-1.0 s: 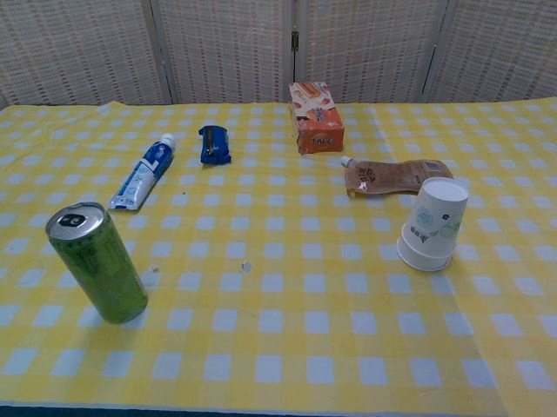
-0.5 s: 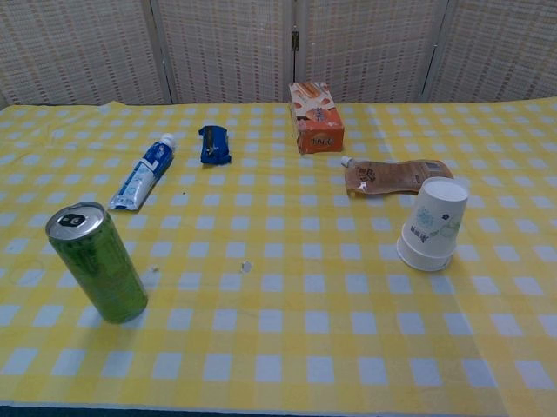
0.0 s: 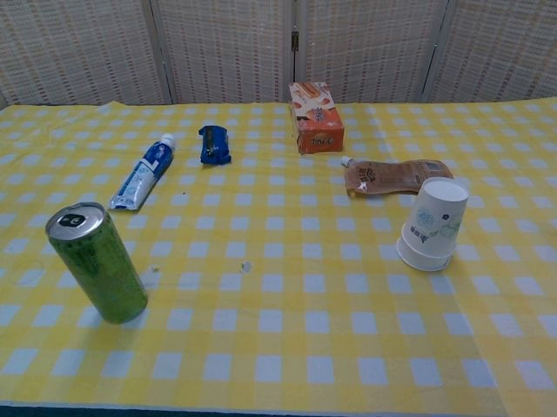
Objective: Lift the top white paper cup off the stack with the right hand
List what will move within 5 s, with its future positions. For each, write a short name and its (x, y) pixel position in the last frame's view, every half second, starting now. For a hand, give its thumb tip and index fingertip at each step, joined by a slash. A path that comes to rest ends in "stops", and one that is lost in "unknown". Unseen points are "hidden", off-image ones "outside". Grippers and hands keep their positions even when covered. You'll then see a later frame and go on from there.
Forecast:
white paper cup with blue flower print: (434, 218) (434, 218) (434, 218) (434, 218) (434, 218) (437, 220) (443, 202) (427, 167) (389, 206) (377, 227) (377, 233)
five-fingered robot hand: outside (510, 210)/(460, 149) (481, 210)/(437, 161) (452, 211)/(415, 174) (452, 212)/(419, 183) (455, 210)/(426, 186) (463, 192)/(431, 167) (452, 154)/(417, 127) (406, 195)/(377, 170) (390, 218)/(364, 193) (390, 221)/(360, 191)

